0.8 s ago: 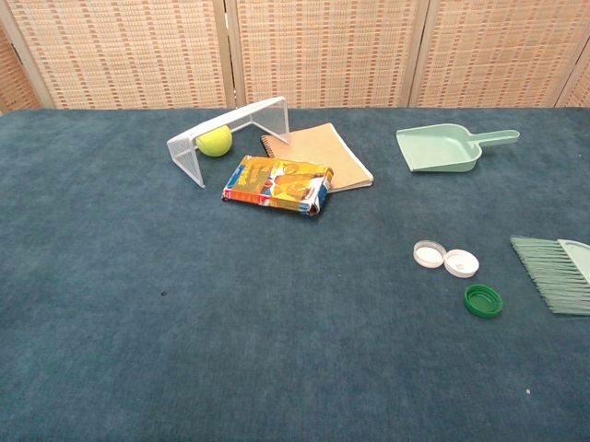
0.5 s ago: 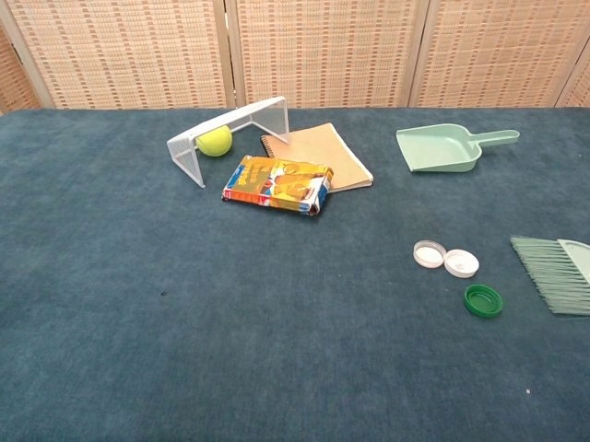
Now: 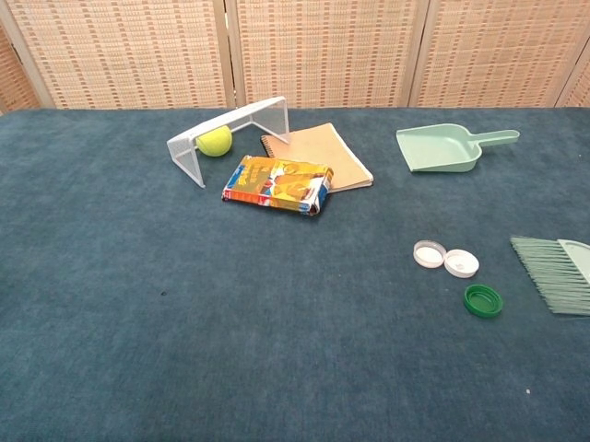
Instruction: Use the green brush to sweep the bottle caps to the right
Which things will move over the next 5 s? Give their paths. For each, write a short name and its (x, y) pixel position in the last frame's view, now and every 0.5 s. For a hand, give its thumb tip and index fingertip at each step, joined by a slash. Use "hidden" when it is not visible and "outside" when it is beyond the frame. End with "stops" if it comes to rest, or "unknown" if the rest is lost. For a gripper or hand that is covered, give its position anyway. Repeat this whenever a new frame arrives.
green hand brush: (586, 276) (586, 276) (586, 276) (587, 276) (587, 276) (585, 264) (570, 237) (505, 225) (416, 238) (432, 236) (488, 229)
silver robot hand: outside outside outside outside outside outside outside (485, 82)/(493, 142) (416, 102)/(429, 158) (424, 108)/(434, 161) (477, 108)/(486, 159)

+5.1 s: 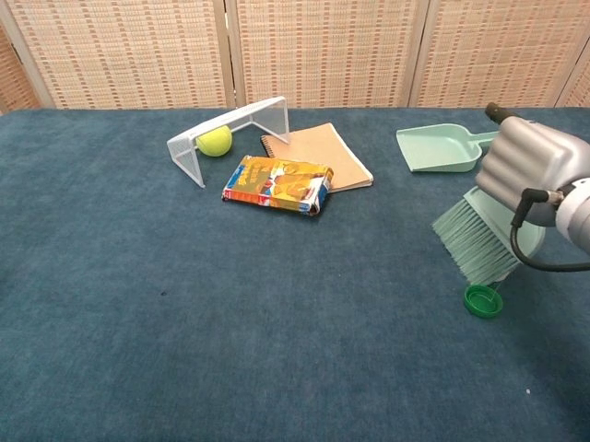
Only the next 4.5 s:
green hand brush: (500, 227) (566, 224) (586, 215) (541, 209) (485, 252) (511, 265) (570, 257) (588, 244) (579, 228) (503, 284)
silver robot hand: (489, 108)/(498, 158) (565, 105)/(573, 157) outside (563, 71)/(566, 131) (489, 118)/(503, 176) (500, 139)/(518, 194) (569, 136)/(577, 190) outside outside (518, 189)/(516, 237)

